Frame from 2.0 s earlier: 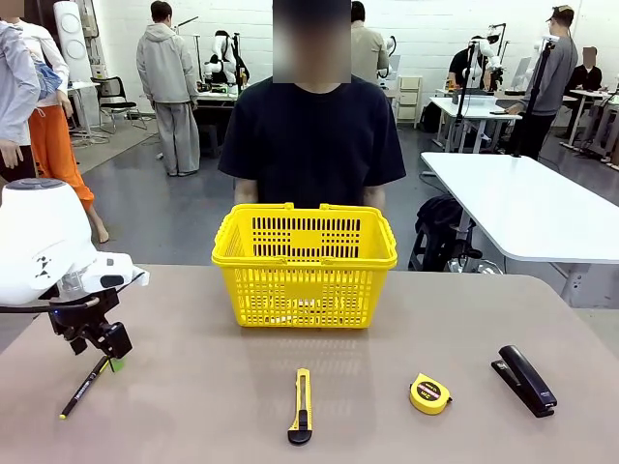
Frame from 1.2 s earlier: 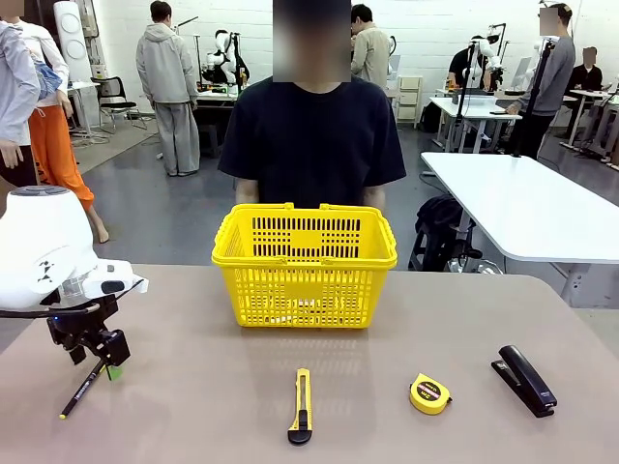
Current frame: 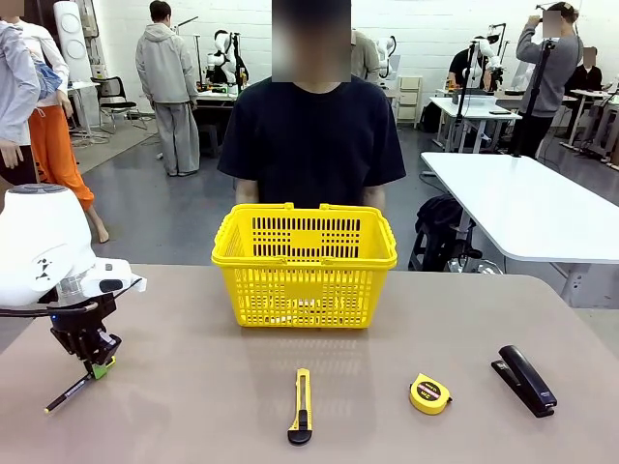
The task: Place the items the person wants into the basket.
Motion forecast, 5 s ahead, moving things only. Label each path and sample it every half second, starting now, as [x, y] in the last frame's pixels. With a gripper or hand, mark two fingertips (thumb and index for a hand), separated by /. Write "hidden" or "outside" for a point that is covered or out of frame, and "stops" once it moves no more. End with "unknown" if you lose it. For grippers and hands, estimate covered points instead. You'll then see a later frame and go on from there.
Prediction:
black and yellow marker pen: [80, 385] [33, 341] [9, 284] [2, 260] [6, 256] [124, 199] [216, 189] [245, 195] [255, 203] [262, 208] [268, 213]
robot's left gripper: [93, 376]/[91, 375] [56, 350]/[51, 347] [18, 267]/[14, 264] [18, 260]/[14, 257] [23, 258]/[19, 255] [153, 197]/[150, 194] [246, 187]/[243, 183] [269, 201]/[267, 199] [269, 202]/[266, 199] [269, 202]/[266, 199] [280, 215]/[278, 212]

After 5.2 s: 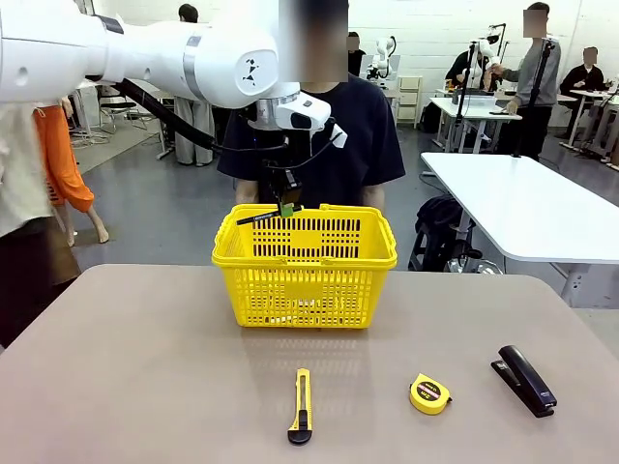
black and yellow marker pen: [271, 215] [276, 229] [285, 284] [289, 317] stops
robot's left gripper: [285, 217]/[283, 215] [290, 234]/[288, 231] [294, 252]/[285, 237] [297, 250]/[284, 229] [298, 250]/[284, 229] [295, 242]/[281, 221] [220, 240]/[214, 216] [131, 281]/[128, 252] [131, 283]/[127, 254] [132, 281]/[128, 253] [78, 231]/[92, 204]

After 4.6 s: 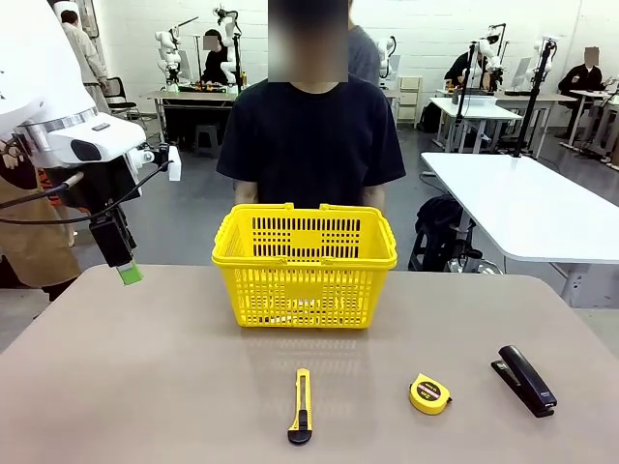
hand on the right: outside outside outside outside outside [377, 168]/[390, 167] [476, 230]/[485, 242] [498, 242]/[509, 260] [494, 237]/[509, 260] [490, 232]/[509, 259] [492, 229]/[509, 259]
robot's left gripper: [132, 281]/[128, 253] [44, 220]/[66, 192] outside outside outside stops

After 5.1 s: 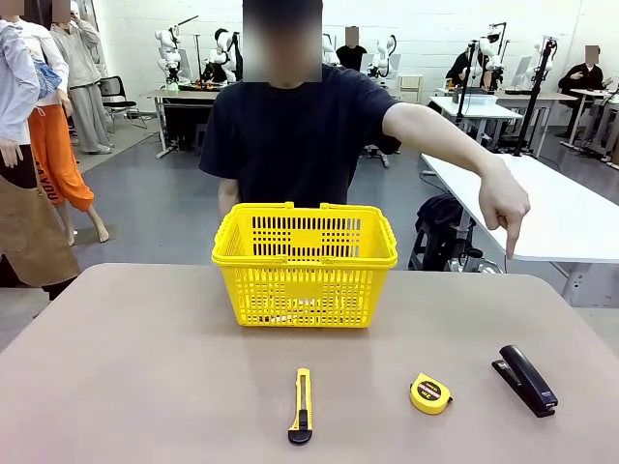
black stapler: [525, 381] [525, 381] [525, 381] [525, 381] [525, 381] [525, 381] [525, 381] [525, 381] [537, 378] [547, 362] [593, 284]
hand on the right: [492, 228]/[510, 259] [494, 229]/[510, 260] [495, 229]/[510, 261] [490, 226]/[501, 254] [473, 217]/[481, 238] [447, 234]/[456, 246] [424, 268]/[437, 272] outside outside outside outside
robot's right gripper: outside outside/[593, 307] [595, 322]/[560, 333] [575, 333]/[542, 345] [576, 331]/[543, 343] [554, 342]/[522, 354] [539, 355]/[507, 366] [527, 365]/[511, 372] [524, 365]/[512, 371] [532, 351]/[524, 354] [596, 278]/[580, 281]

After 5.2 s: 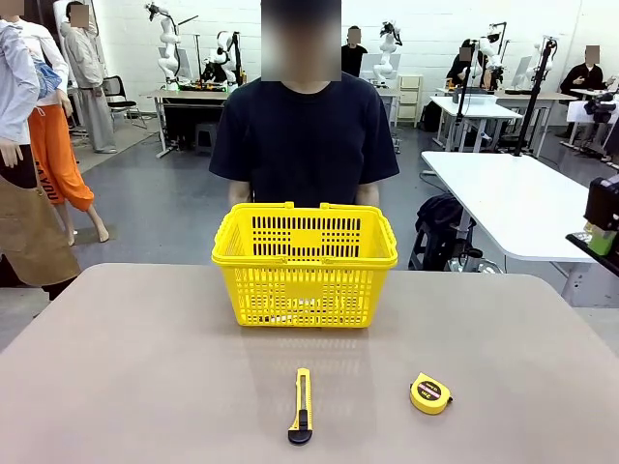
black stapler: [611, 253] [610, 253] [600, 248] [486, 224] [392, 207] [375, 208] [372, 211] [369, 215] [343, 224] [326, 237] [320, 252]
robot's right gripper: [604, 247]/[586, 249] [601, 245]/[583, 246] [602, 244]/[584, 246] [459, 210]/[445, 212] [375, 203]/[363, 204] [369, 202]/[358, 204] [369, 202]/[358, 204] [365, 206]/[354, 209] [334, 218]/[324, 222] [318, 231]/[308, 235] [315, 245]/[305, 249]

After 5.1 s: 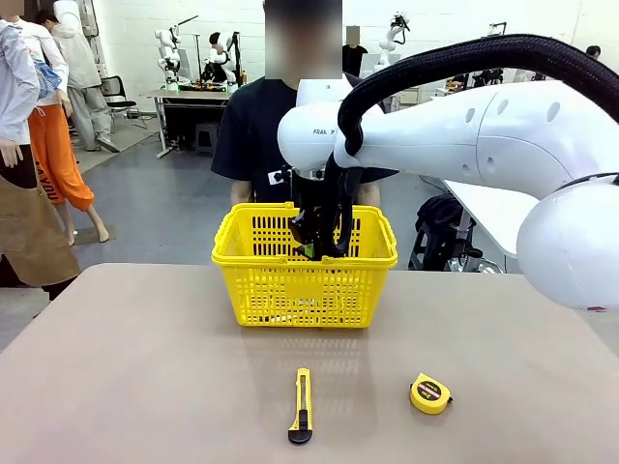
black stapler: [319, 255] [319, 259] [325, 273] [331, 286] stops
robot's right gripper: [315, 248]/[306, 252] [320, 248]/[304, 256] [326, 241]/[299, 255] [327, 228]/[299, 242] [389, 201]/[353, 217] [479, 240]/[434, 253] [487, 247]/[442, 259] [487, 247]/[442, 259] [487, 247]/[442, 259] [487, 247]/[442, 259] [504, 236]/[466, 242]

